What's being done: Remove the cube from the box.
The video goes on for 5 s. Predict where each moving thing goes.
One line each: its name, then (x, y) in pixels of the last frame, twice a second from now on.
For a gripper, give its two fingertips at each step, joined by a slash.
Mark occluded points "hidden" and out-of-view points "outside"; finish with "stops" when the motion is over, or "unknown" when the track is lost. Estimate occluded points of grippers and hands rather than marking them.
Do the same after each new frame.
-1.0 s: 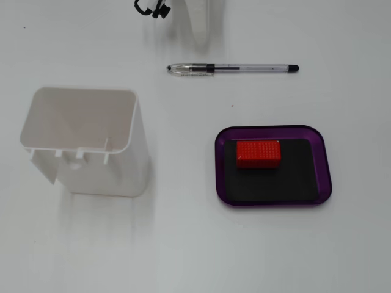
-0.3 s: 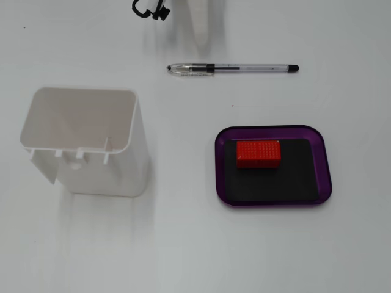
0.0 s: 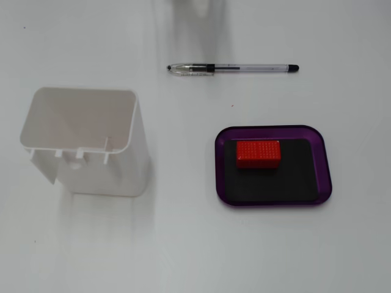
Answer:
red block: (258, 154) (258, 154) (258, 154) (258, 154) (258, 151) (259, 138) (259, 126) (257, 110) (246, 81) (238, 60) (238, 74)
white robot gripper: (201, 16)/(201, 13) (251, 78)/(249, 71) (294, 155)/(288, 132) (265, 172)/(262, 145) (262, 162)/(260, 143) (262, 148)/(260, 131) (261, 133)/(259, 119) (259, 116)/(256, 104) (247, 88)/(246, 77) (238, 68)/(238, 57) (239, 80)/(238, 67)

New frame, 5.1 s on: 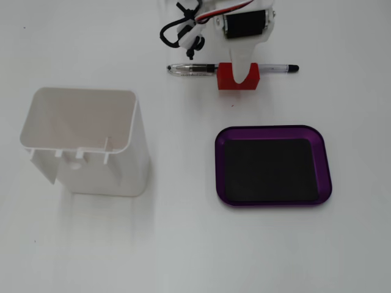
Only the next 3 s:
red block: (238, 76) (225, 79) stops
white robot gripper: (239, 83)/(238, 70) (254, 72)/(247, 54) (228, 59)/(224, 47) (202, 45)/(202, 39) (193, 43)/(193, 39) (194, 47)/(194, 43) (194, 47)/(194, 43)

